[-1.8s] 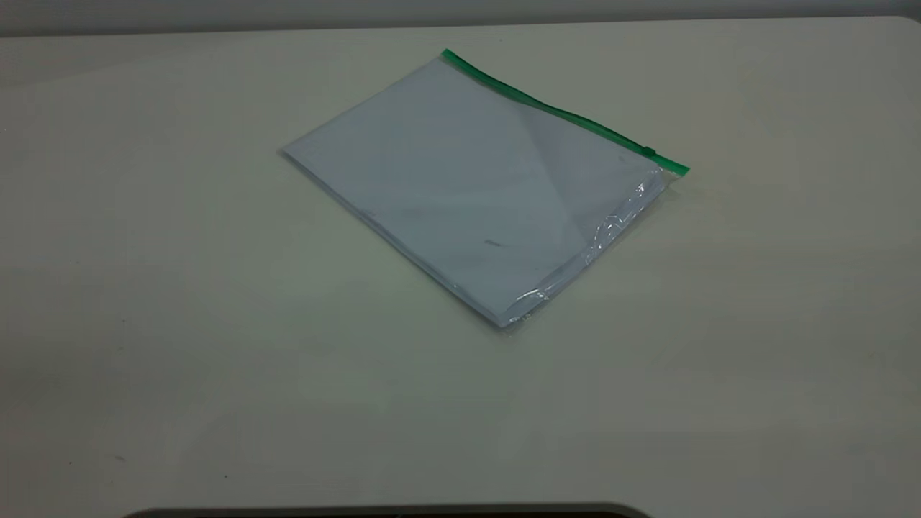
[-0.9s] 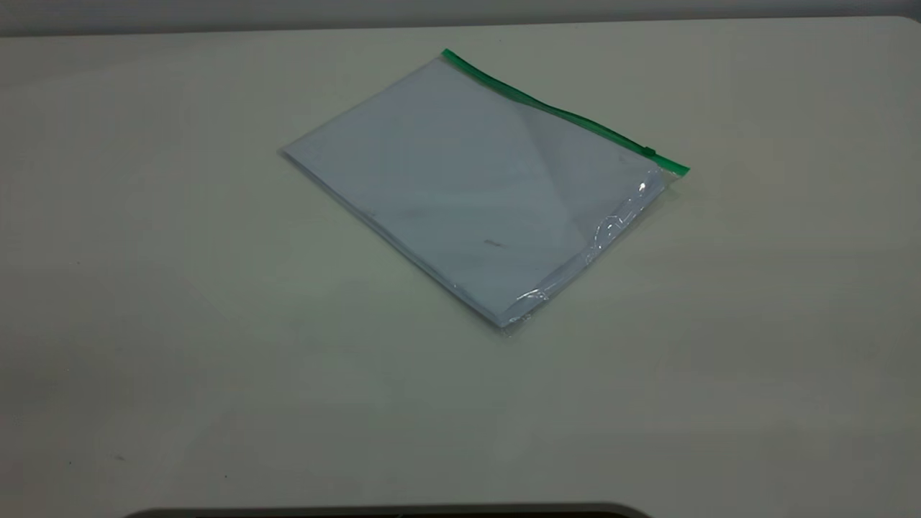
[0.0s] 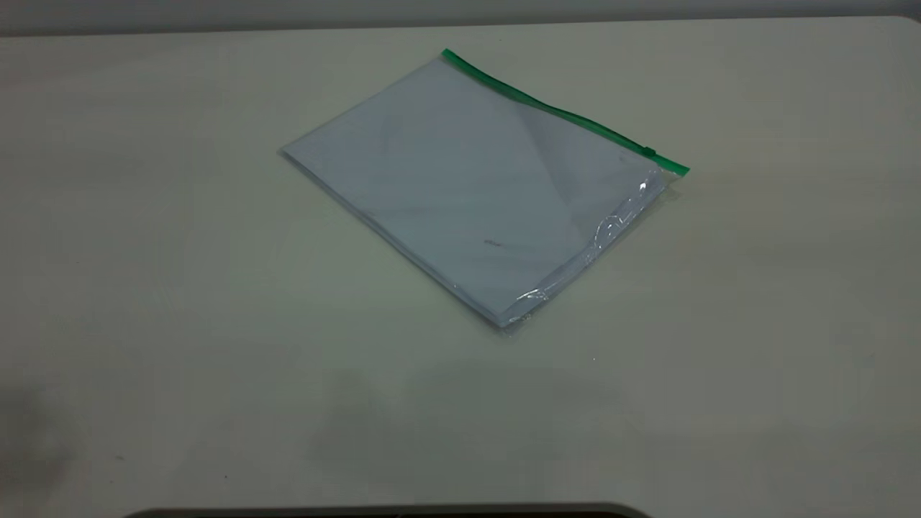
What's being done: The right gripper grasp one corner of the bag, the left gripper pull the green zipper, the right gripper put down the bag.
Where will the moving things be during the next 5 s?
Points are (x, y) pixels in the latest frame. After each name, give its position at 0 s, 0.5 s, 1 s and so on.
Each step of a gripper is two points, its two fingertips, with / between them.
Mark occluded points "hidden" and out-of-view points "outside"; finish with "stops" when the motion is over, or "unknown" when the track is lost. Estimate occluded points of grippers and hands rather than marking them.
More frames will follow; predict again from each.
clear plastic bag with green zipper: (482, 181) (482, 181) (482, 181) (482, 181) (482, 181) (481, 180) (472, 174) (467, 208) (374, 188) (294, 173) (277, 189)
robot's left gripper: outside outside outside (197, 12)/(243, 10) (198, 11)/(243, 8) (198, 10)/(243, 7) (197, 9)/(243, 7) outside/(246, 8) outside/(275, 25) outside outside
robot's right gripper: outside outside (781, 97)/(836, 110) (667, 150)/(703, 164) (643, 180)/(681, 196) (619, 171)/(651, 190) (610, 152)/(611, 154) (594, 145)/(594, 145) (464, 100)/(464, 99) (381, 28)/(382, 27) (326, 60)/(327, 59)

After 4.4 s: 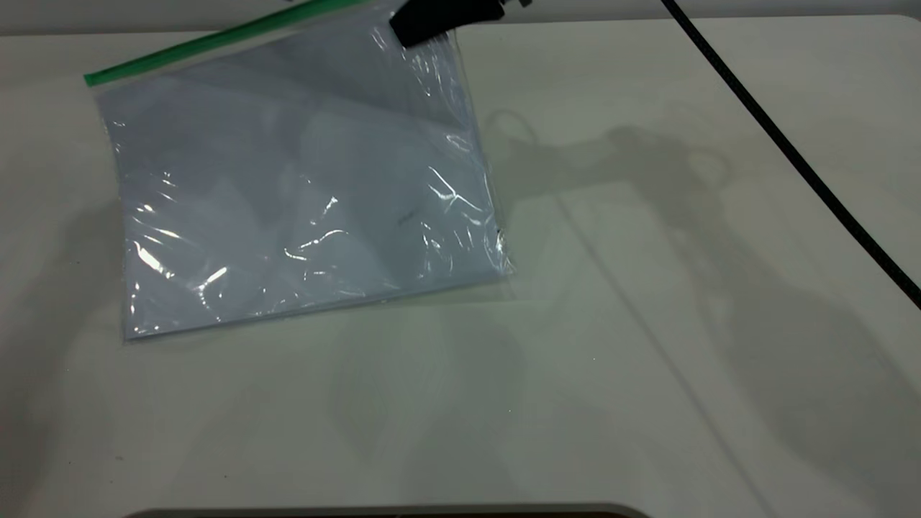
clear plastic bag with green zipper: (299, 168) (282, 184) (265, 200) (265, 200) (265, 200) (278, 196) (317, 187) (372, 180) (422, 170) (439, 192) (456, 214)
robot's left gripper: outside outside outside/(312, 13) (315, 11)/(321, 29) (317, 16)/(319, 22) (314, 25)/(315, 27) (285, 52)/(286, 54) (225, 103)/(225, 106) (182, 126)/(183, 129) (201, 117)/(206, 123) (184, 67)/(215, 82)
robot's right gripper: (394, 28)/(395, 27) (331, 54)/(331, 53) (326, 61)/(327, 60) (327, 61)/(327, 60) (328, 62)/(328, 61) (339, 58)/(339, 57) (403, 26)/(404, 26) (475, 6)/(476, 6) outside (559, 5)/(562, 5) (587, 5)/(608, 8)

